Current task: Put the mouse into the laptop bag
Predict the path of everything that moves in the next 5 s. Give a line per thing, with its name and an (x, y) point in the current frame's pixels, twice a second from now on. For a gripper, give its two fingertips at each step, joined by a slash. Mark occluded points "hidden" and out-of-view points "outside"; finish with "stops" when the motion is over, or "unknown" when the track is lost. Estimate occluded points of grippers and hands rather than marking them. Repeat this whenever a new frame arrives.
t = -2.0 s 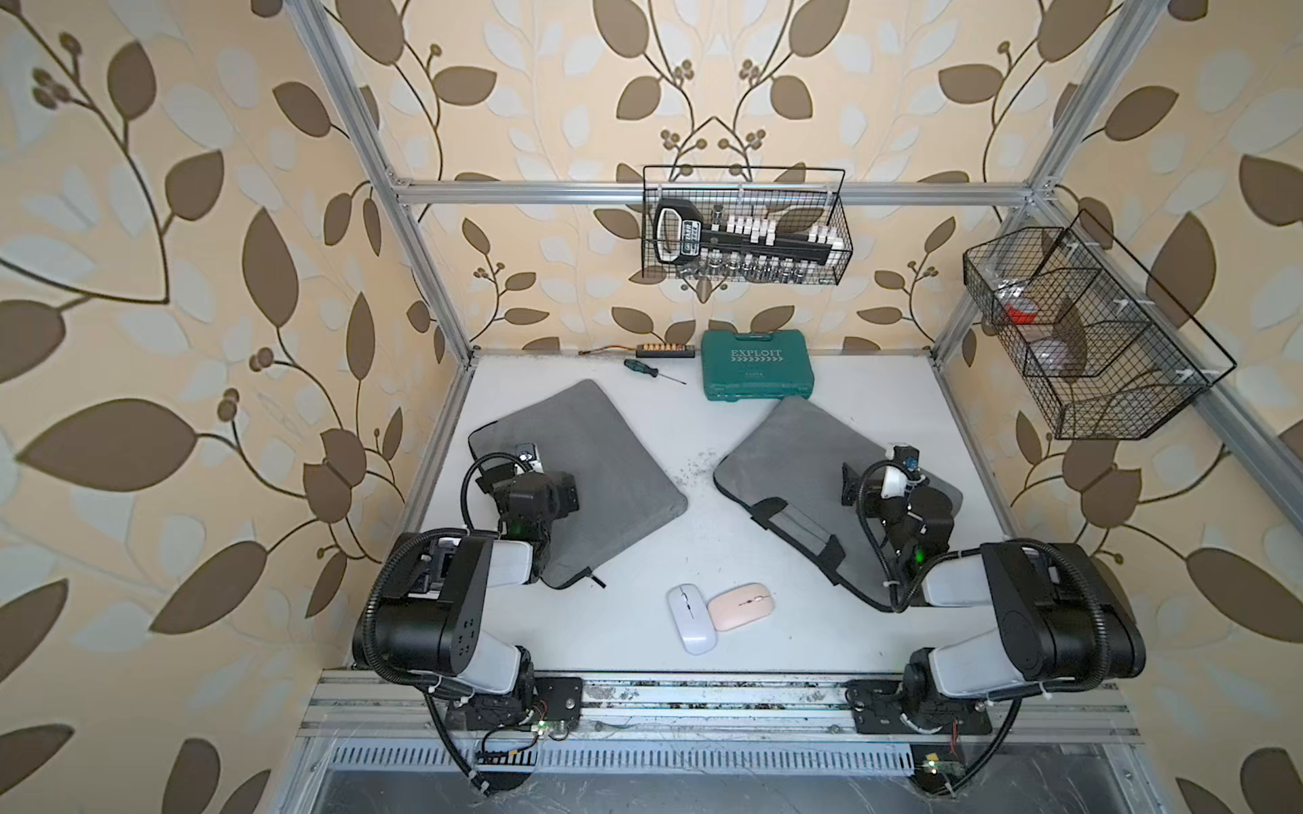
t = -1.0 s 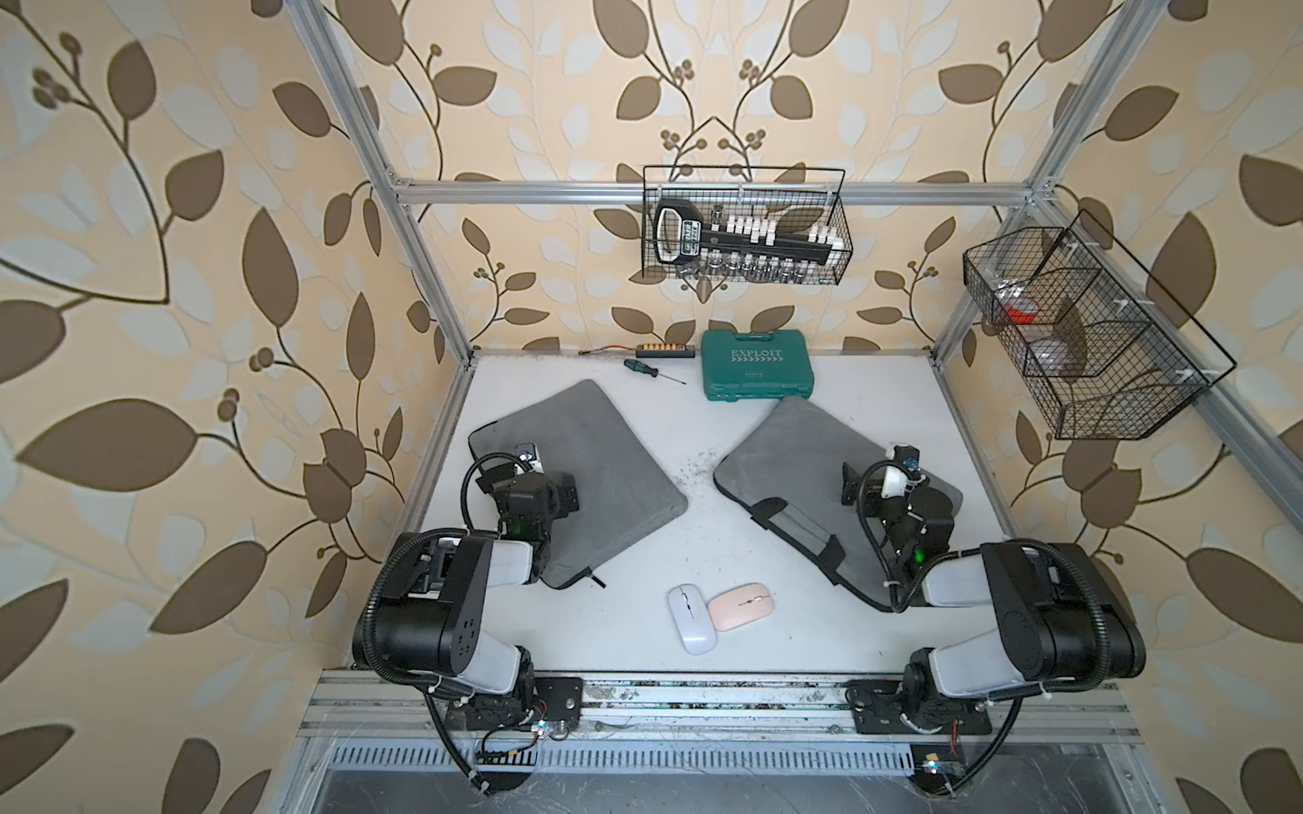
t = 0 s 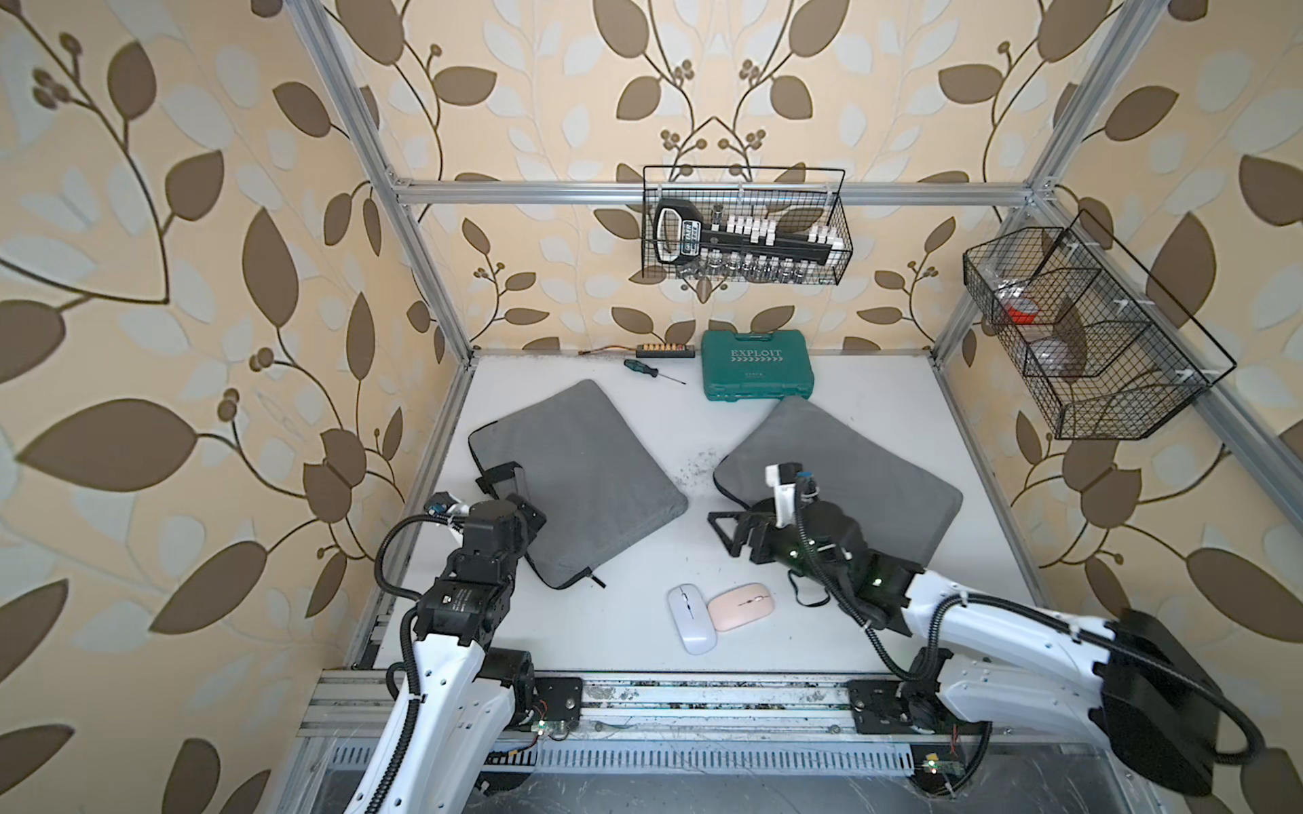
grey laptop bag with loose handles: (576, 480) (576, 480) (574, 478) (574, 475) (574, 474) (574, 471) (574, 470) (580, 476) (584, 474) (601, 468) (592, 452)
robot's left gripper: (484, 543)/(522, 500) (507, 577)/(538, 531) (536, 566)/(553, 536) (580, 563)/(587, 554) (579, 563)/(586, 554) (564, 557)/(571, 548) (563, 555)/(571, 544) (542, 562)/(574, 521) (573, 537)/(580, 528) (576, 528)/(579, 524) (536, 570)/(559, 525)
robot's right gripper: (712, 514)/(748, 513) (646, 541)/(684, 540) (661, 508)/(672, 510) (671, 485)/(691, 486) (630, 570)/(654, 556) (614, 578)/(643, 559) (614, 569)/(628, 560) (655, 558)/(656, 557) (647, 576)/(648, 575) (631, 580)/(633, 579) (693, 514)/(694, 514)

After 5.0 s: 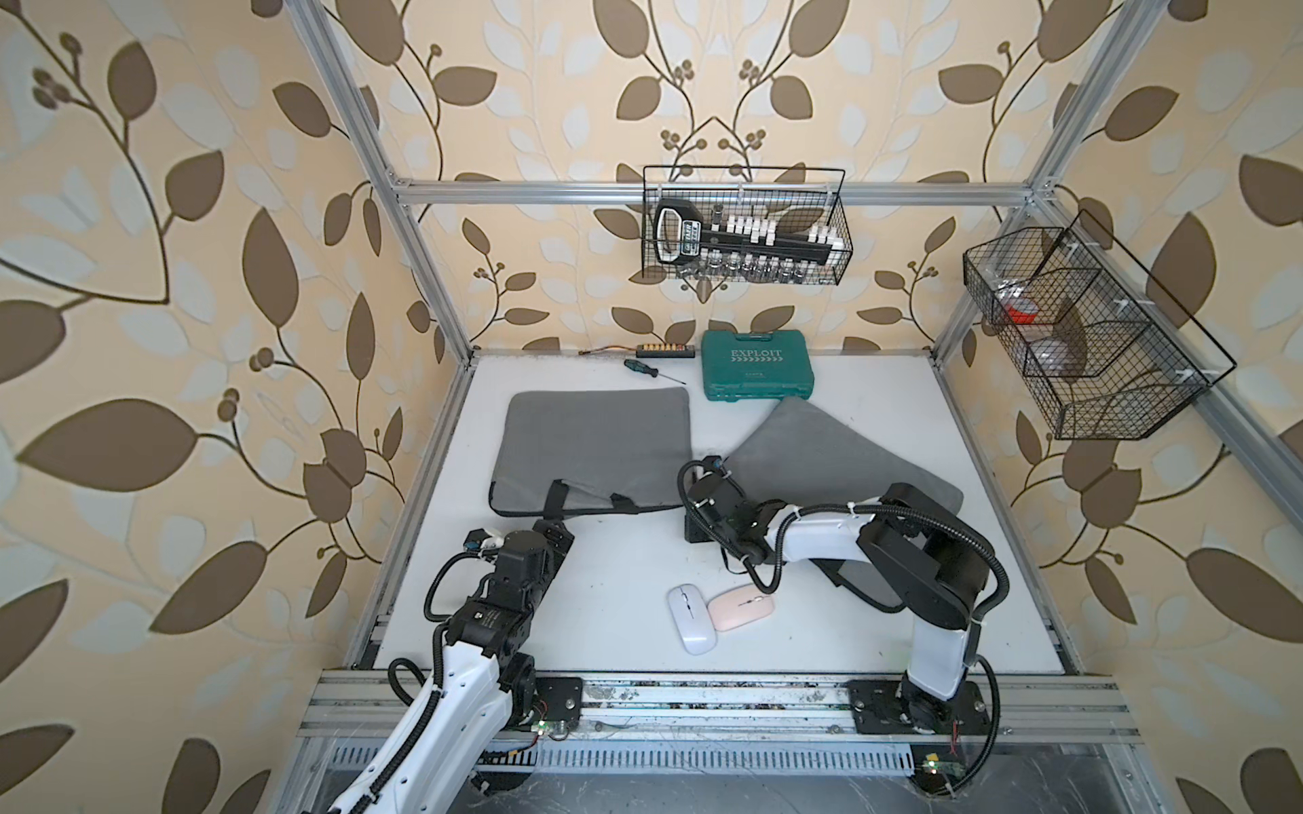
grey laptop bag with loose handles: (592, 452) (607, 452) (595, 455) (581, 459) (581, 458) (585, 456) (588, 456) (592, 460) (617, 442) stops
robot's left gripper: (536, 570)/(559, 525) (514, 559)/(531, 515) (536, 523)/(538, 518) (526, 553)/(530, 541) (533, 571)/(550, 524) (554, 538)/(558, 526) (565, 534)/(567, 528) (557, 544)/(574, 506) (553, 551)/(573, 508) (571, 516)/(573, 511) (564, 530)/(564, 528)
robot's right gripper: (693, 514)/(694, 513) (720, 489)/(722, 490) (687, 505)/(688, 505) (676, 498)/(678, 498) (693, 442)/(695, 442) (689, 447)/(690, 447) (632, 513)/(634, 513) (608, 566)/(609, 566) (689, 520)/(691, 520) (695, 516)/(696, 516) (658, 552)/(659, 552)

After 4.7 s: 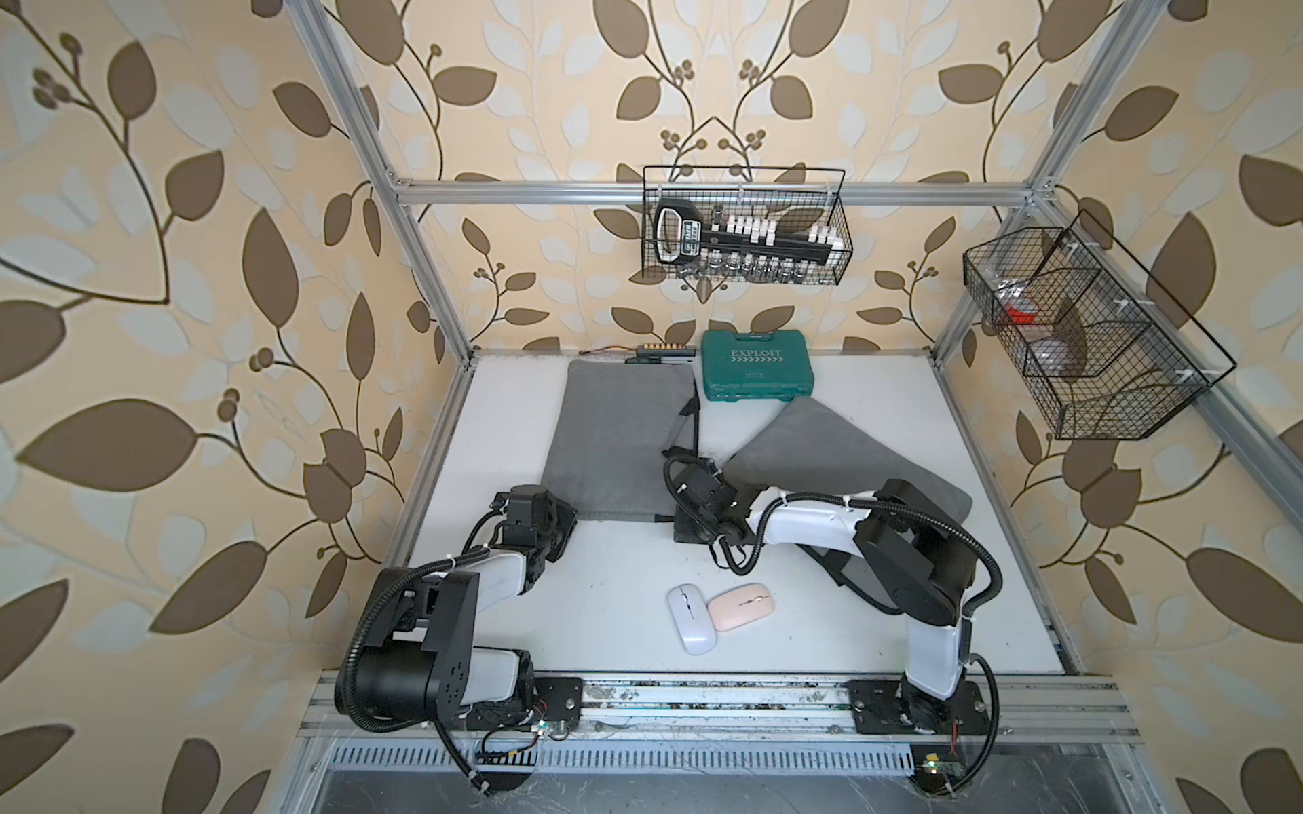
grey laptop bag with loose handles: (621, 440) (608, 451) (595, 463) stops
white mouse: (690, 619) (690, 619) (690, 619) (690, 619) (690, 619) hidden hidden hidden (725, 535) (731, 533) (734, 525)
pink mouse: (741, 604) (741, 604) (741, 604) (741, 604) (744, 602) (754, 582) stops
robot's left gripper: (571, 515)/(572, 514) (558, 545)/(559, 543) (543, 563)/(543, 561) (526, 575)/(547, 528) (506, 555)/(546, 510) (512, 564)/(555, 524) (524, 555)/(566, 518) (545, 533)/(584, 499) (599, 469)/(637, 447) (623, 464)/(657, 459) (641, 459)/(643, 459)
robot's right gripper: (686, 526)/(687, 526) (651, 547)/(653, 547) (630, 561)/(631, 561) (610, 583)/(639, 575) (676, 617)/(715, 602) (678, 640)/(718, 623) (675, 617)/(708, 605) (681, 625)/(708, 614) (701, 558)/(729, 555) (722, 532)/(749, 530) (721, 540)/(747, 538)

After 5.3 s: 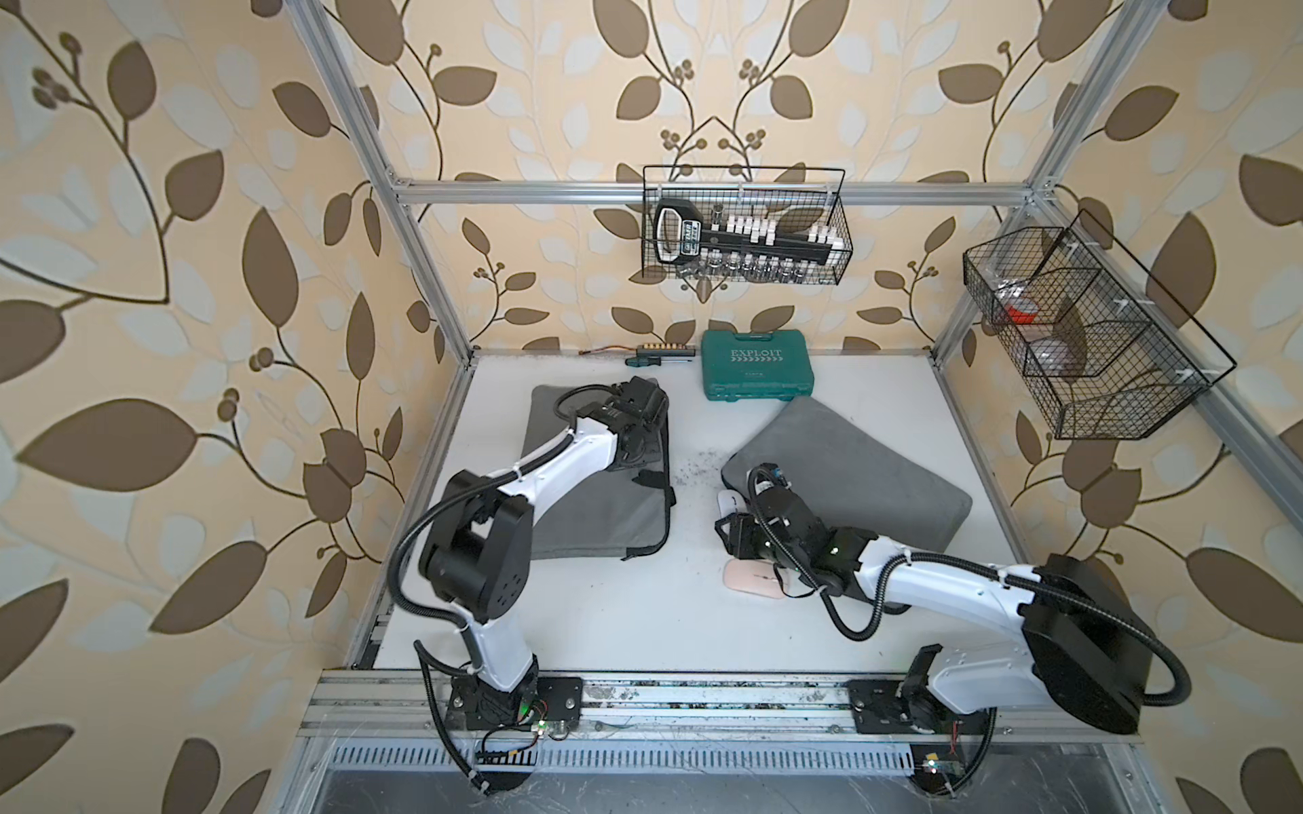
robot's left gripper: (635, 454)/(637, 454) (630, 466)/(632, 465) (649, 464)/(651, 464) (656, 459)/(658, 458) (657, 459)/(658, 458) (658, 459)/(660, 458) (648, 462)/(669, 453) (568, 509)/(612, 475) (538, 592)/(579, 548) (536, 611)/(573, 567) (542, 598)/(581, 556)
robot's right gripper: (718, 526)/(742, 526) (666, 471)/(688, 474) (655, 450)/(675, 457) (642, 441)/(668, 453) (673, 454)/(688, 459) (670, 449)/(683, 453) (673, 458)/(691, 463) (709, 496)/(739, 501) (673, 563)/(710, 555) (642, 577)/(680, 569) (617, 556)/(650, 551)

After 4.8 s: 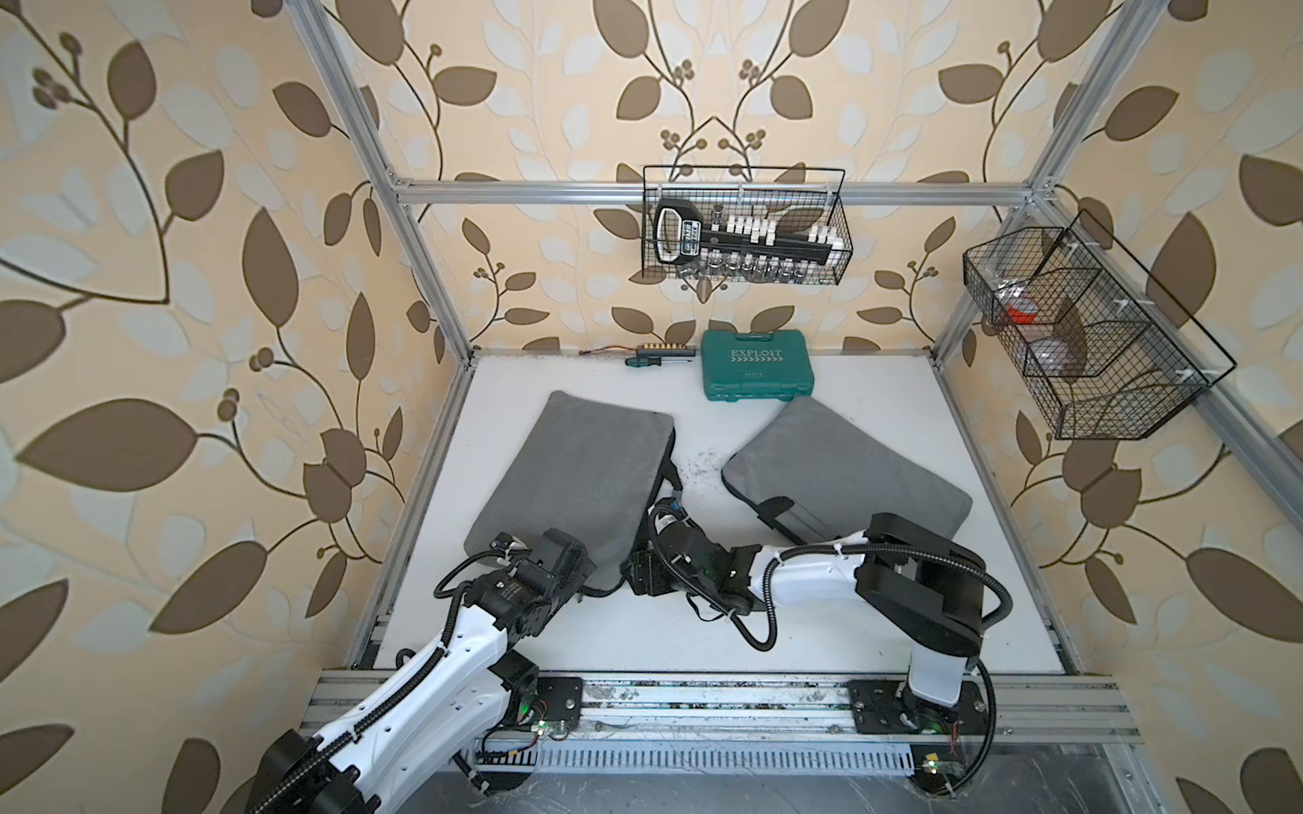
robot's left gripper: (541, 604)/(579, 561) (542, 582)/(579, 540) (535, 575)/(568, 530) (548, 578)/(564, 558) (536, 589)/(566, 544) (538, 600)/(568, 552) (537, 598)/(566, 550) (510, 591)/(537, 538) (502, 596)/(527, 542) (504, 597)/(529, 544) (513, 599)/(537, 546)
robot's right gripper: (623, 567)/(657, 561) (624, 533)/(654, 531) (622, 562)/(658, 549) (619, 620)/(653, 601) (627, 555)/(641, 553) (629, 520)/(636, 519) (616, 501)/(640, 496) (602, 608)/(638, 589) (576, 586)/(606, 575) (575, 571)/(588, 567) (598, 567)/(600, 567)

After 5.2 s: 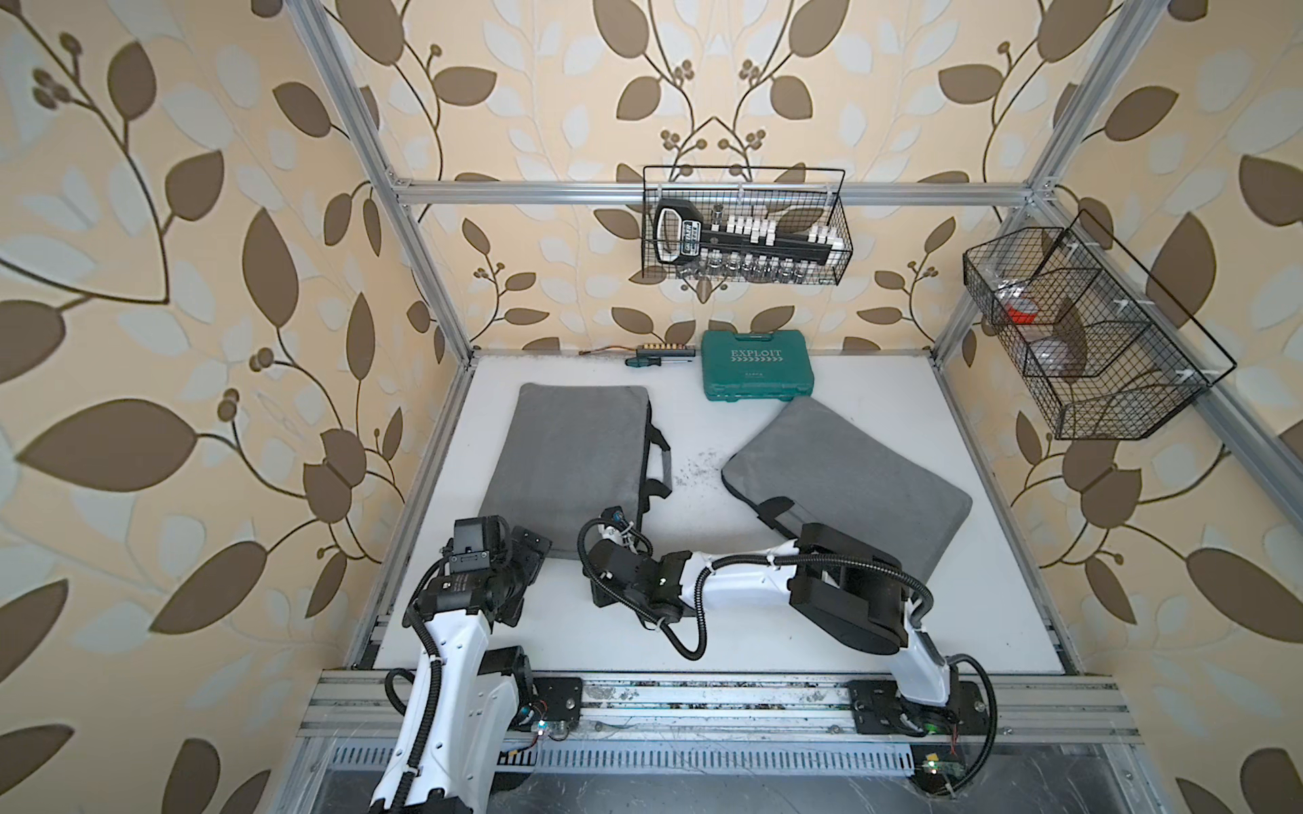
grey laptop bag with loose handles: (568, 472) (570, 478) (570, 480) (572, 480) (574, 480) (565, 485) (553, 491) (548, 495) (555, 493) (571, 489) (596, 473)
robot's left gripper: (522, 596)/(545, 543) (546, 582)/(563, 538) (551, 582)/(566, 538) (557, 562)/(558, 560) (553, 561)/(553, 558) (534, 584)/(554, 534) (559, 604)/(570, 564) (561, 587)/(563, 582) (563, 578)/(564, 573) (545, 579)/(547, 574) (517, 542)/(532, 498)
robot's right gripper: (601, 569)/(602, 568) (604, 578)/(605, 577) (603, 581)/(605, 581) (603, 585)/(604, 584) (642, 565)/(643, 564) (619, 572)/(620, 571) (569, 603)/(570, 601) (586, 587)/(586, 585) (641, 522)/(642, 521) (704, 495)/(706, 495) (711, 510)/(712, 510)

